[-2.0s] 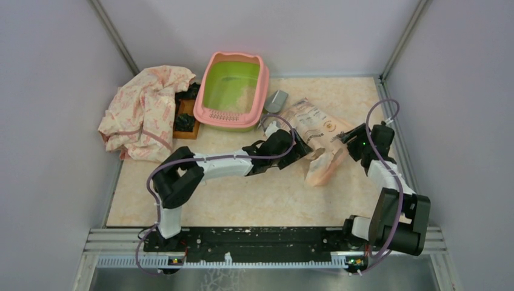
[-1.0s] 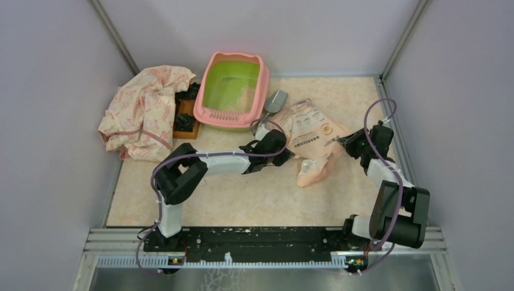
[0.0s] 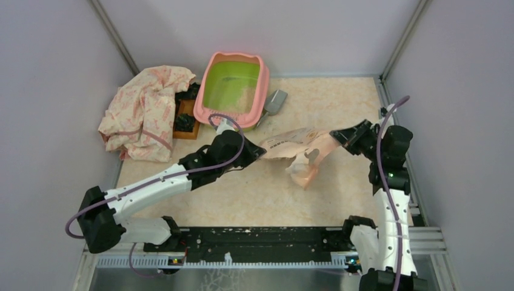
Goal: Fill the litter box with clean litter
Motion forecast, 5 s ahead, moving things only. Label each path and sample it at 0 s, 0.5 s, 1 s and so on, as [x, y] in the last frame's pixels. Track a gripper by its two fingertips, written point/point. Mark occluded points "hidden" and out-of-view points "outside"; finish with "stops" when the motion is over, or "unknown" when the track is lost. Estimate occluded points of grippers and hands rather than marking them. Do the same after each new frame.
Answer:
peach cat litter bag: [298, 152] [276, 147] [260, 134] [259, 131] [259, 129] [258, 126] [258, 126] [256, 127] [254, 128] stops
robot's left gripper: [264, 149]/[264, 149] [241, 137]/[241, 137] [225, 121]/[225, 121] [224, 111]/[224, 111] [223, 108]/[223, 108] [225, 108]/[225, 108] [225, 109]/[225, 109] [224, 111]/[224, 111] [215, 112]/[215, 112] stops
robot's right gripper: [332, 132]/[332, 132] [301, 115]/[301, 115] [293, 98]/[293, 98] [291, 94]/[292, 94] [296, 95]/[312, 87] [286, 110]/[298, 96] [275, 111]/[282, 94] [273, 107]/[273, 104] [270, 104]/[270, 104] [271, 112]/[272, 105] [261, 117]/[263, 106]

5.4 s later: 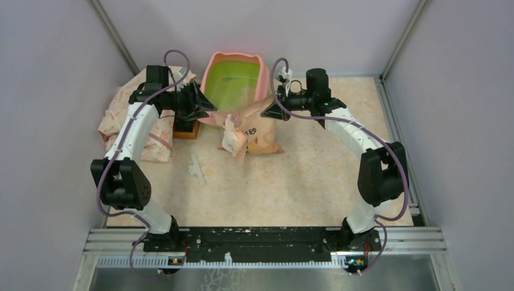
peach cat litter bag: [251, 129] [251, 130] [251, 130] [250, 128] [250, 127] [251, 128] [251, 130] [250, 150] [246, 182] [243, 189] [243, 189]
robot's left gripper: [208, 114]/[216, 108] [213, 128]/[220, 115] [213, 127]/[213, 111] [203, 113]/[212, 111] [208, 117]/[217, 120] [221, 116]/[228, 121] [222, 119]/[224, 121] [215, 111]/[219, 113] [211, 107]/[216, 108] [210, 116]/[214, 116] [209, 120]/[214, 120]
robot's right gripper: [261, 114]/[261, 114] [269, 113]/[269, 113] [274, 111]/[274, 111] [282, 101]/[282, 101] [282, 102]/[282, 102] [281, 103]/[281, 103] [281, 105]/[281, 105] [282, 114]/[280, 103] [265, 113]/[272, 101] [278, 148]/[295, 150] [283, 186]/[299, 193]

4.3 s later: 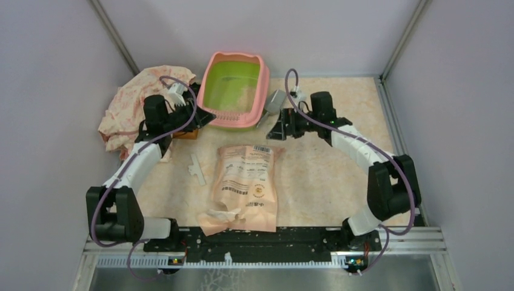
peach cat litter bag: [243, 189] [243, 189] [243, 189] [243, 189] [242, 187] [242, 177] [245, 156] [244, 129] [250, 122] [253, 116] [254, 114]
robot's left gripper: [211, 116]/[216, 115] [210, 119]/[214, 119] [210, 123]/[215, 123] [209, 124]/[214, 124] [209, 125]/[214, 125] [209, 127]/[214, 127] [199, 115]/[207, 115] [196, 115]/[205, 115] [196, 117]/[204, 116] [213, 137]/[219, 137] [234, 135]/[240, 135]
robot's right gripper: [267, 136]/[280, 133] [283, 166]/[300, 171] [274, 197]/[290, 205] [258, 198]/[274, 207] [257, 207]/[258, 208] [252, 189]/[253, 189] [252, 144]/[253, 144] [259, 103]/[259, 103] [267, 89]/[267, 90] [270, 84]/[270, 84] [268, 59]/[273, 72]

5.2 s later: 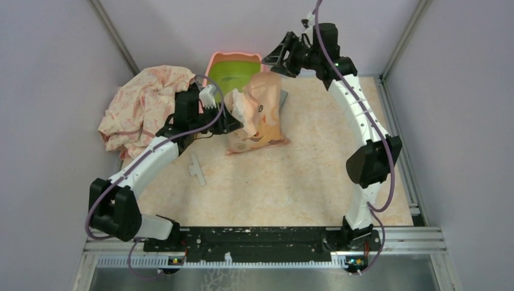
robot's left gripper: [237, 125]/[243, 125] [244, 120]/[250, 120] [242, 117]/[249, 117] [241, 117]/[248, 117] [213, 108]/[226, 107] [207, 120]/[216, 119] [213, 114]/[222, 116] [217, 102]/[228, 108] [228, 108]/[229, 109] [220, 111]/[222, 112] [220, 111]/[222, 112]
robot's right gripper: [261, 63]/[270, 70] [246, 110]/[260, 106] [261, 104]/[273, 100] [255, 116]/[260, 114] [275, 101]/[275, 101] [285, 82]/[286, 82] [282, 88]/[286, 87] [279, 91]/[283, 90] [286, 88]/[289, 88] [284, 90]/[290, 89] [277, 87]/[292, 89]

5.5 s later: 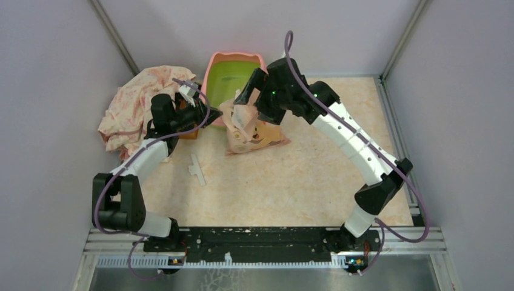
robot's left gripper: [220, 111]/[222, 112] [220, 111]/[222, 112] [220, 111]/[222, 112] [221, 111]/[222, 112] [221, 112]/[223, 113] [222, 111]/[226, 114] [236, 114]/[238, 117] [234, 114]/[234, 114] [226, 116]/[235, 124] [233, 108]/[243, 117] [243, 117]/[243, 117]
robot's right gripper: [236, 102]/[258, 116] [214, 93]/[233, 114] [234, 98]/[250, 118] [246, 93]/[262, 113] [254, 105]/[254, 105] [256, 105]/[256, 106] [257, 106]/[257, 106] [260, 105]/[261, 105] [265, 104]/[266, 104] [267, 106]/[267, 107] [262, 102]/[273, 110]

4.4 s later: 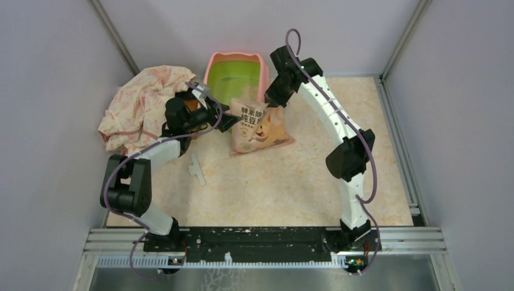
robot's left gripper: [231, 108]/[241, 117] [245, 115]/[245, 115] [235, 121]/[235, 121] [224, 115]/[226, 116] [221, 110]/[223, 112] [209, 92]/[217, 96] [171, 96]/[192, 90] [142, 150]/[154, 131] [134, 150]/[145, 130] stops
robot's right gripper: [267, 106]/[267, 106] [264, 106]/[269, 109] [267, 102]/[267, 103] [266, 98]/[267, 98] [261, 81]/[279, 90] [251, 121]/[269, 119] [220, 166]/[234, 158] [198, 173]/[210, 164] [193, 171]/[204, 162] [190, 174]/[201, 166] [187, 173]/[197, 164]

